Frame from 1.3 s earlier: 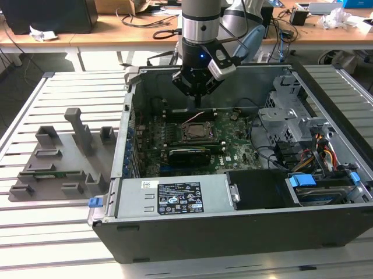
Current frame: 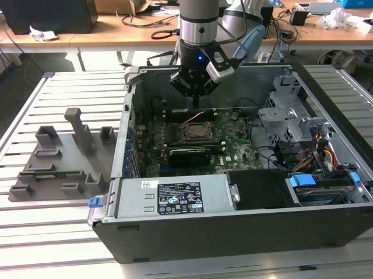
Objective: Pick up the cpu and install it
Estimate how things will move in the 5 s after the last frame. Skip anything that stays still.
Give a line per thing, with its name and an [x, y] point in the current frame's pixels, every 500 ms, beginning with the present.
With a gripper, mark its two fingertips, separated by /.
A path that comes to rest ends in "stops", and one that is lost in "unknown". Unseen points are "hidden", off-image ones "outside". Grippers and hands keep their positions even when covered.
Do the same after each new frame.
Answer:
gripper: [195, 109]/[195, 109] [195, 109]/[195, 109] [195, 110]/[195, 110] [195, 112]/[195, 112] [195, 114]/[194, 114] [192, 116]/[192, 116] [192, 116]/[192, 116] [192, 117]/[192, 117] [192, 118]/[191, 118] [192, 119]/[192, 120] [194, 121]/[194, 121]

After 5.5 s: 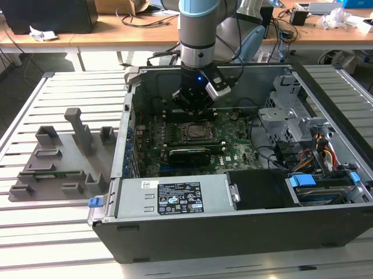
gripper: [195, 122]/[195, 122] [196, 123]/[196, 123] [198, 123]/[197, 123] [199, 123]/[199, 124] [200, 124]/[200, 124] [200, 123]/[200, 123] [201, 125]/[201, 125] [201, 128]/[201, 128] [202, 130]/[201, 130] [202, 129]/[202, 129] [202, 125]/[202, 125]

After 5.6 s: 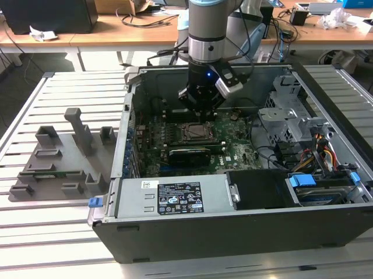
gripper: [202, 124]/[202, 124] [203, 119]/[202, 119] [203, 112]/[203, 112] [203, 108]/[203, 108] [204, 107]/[203, 107] [204, 107]/[203, 107] [204, 107]/[203, 107] [204, 107]/[203, 107] [204, 110]/[204, 110] stops

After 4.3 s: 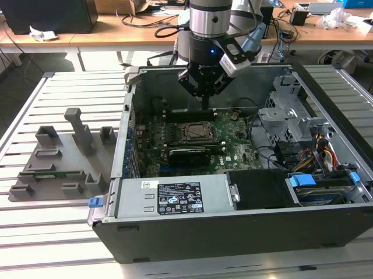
gripper: [204, 111]/[204, 111] [205, 112]/[204, 112] [205, 114]/[205, 114] [205, 115]/[205, 115] [206, 117]/[205, 117] [206, 119]/[206, 119] [207, 123]/[207, 123] [207, 125]/[207, 125] [207, 127]/[206, 127] [206, 130]/[206, 130] [205, 134]/[205, 134]

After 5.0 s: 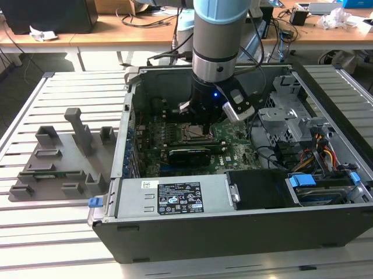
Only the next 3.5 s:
gripper: [205, 134]/[205, 134] [202, 137]/[202, 137] [200, 140]/[200, 140] [195, 144]/[194, 144] [190, 146]/[190, 146] [189, 147]/[189, 147] [185, 147]/[185, 147] [182, 146]/[182, 146]

